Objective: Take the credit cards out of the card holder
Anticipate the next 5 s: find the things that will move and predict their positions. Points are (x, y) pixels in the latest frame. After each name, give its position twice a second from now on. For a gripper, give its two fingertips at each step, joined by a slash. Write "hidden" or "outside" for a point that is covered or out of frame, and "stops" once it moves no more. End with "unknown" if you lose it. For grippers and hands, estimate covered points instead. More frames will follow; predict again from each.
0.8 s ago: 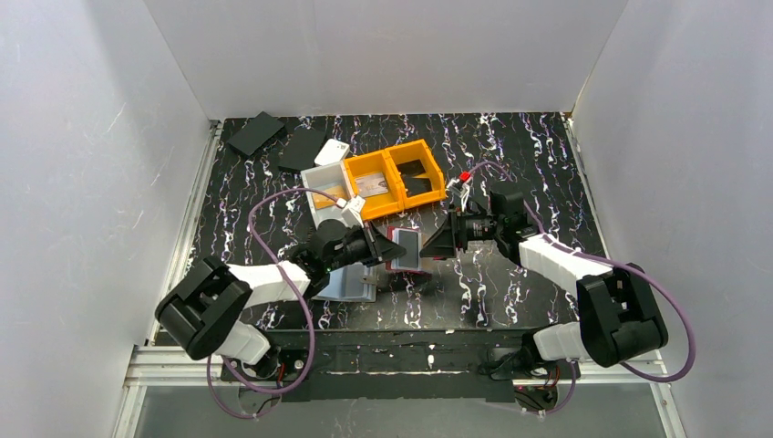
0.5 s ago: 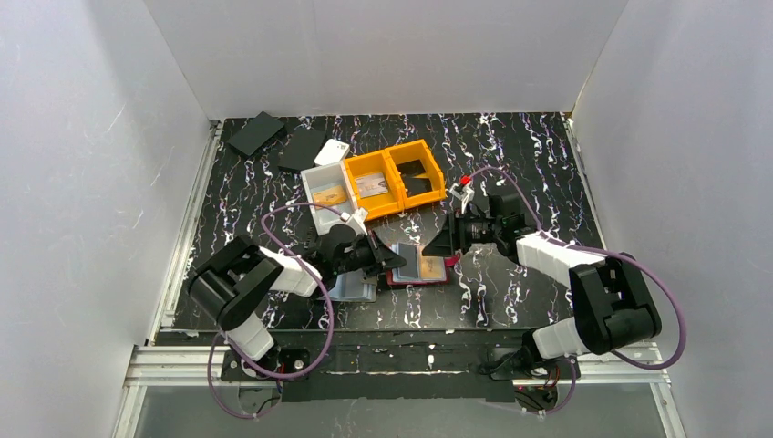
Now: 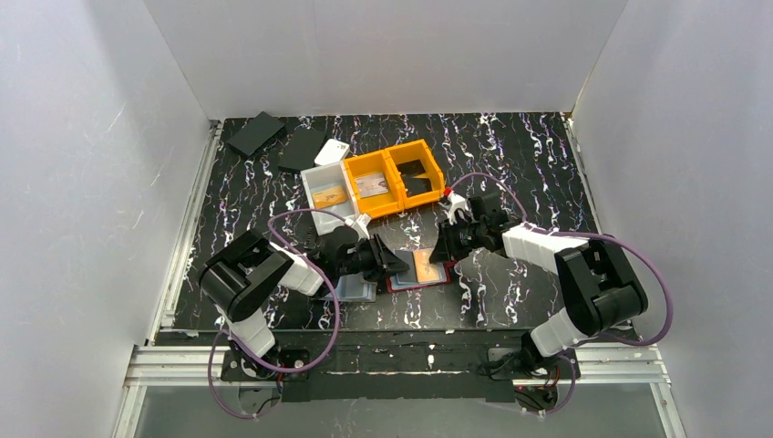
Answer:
right gripper: (430, 258)/(432, 264) (431, 256)/(436, 263) (431, 255)/(437, 263) (442, 244)/(448, 250) (440, 250)/(446, 256) (436, 259)/(442, 265) (433, 258)/(443, 264) stops

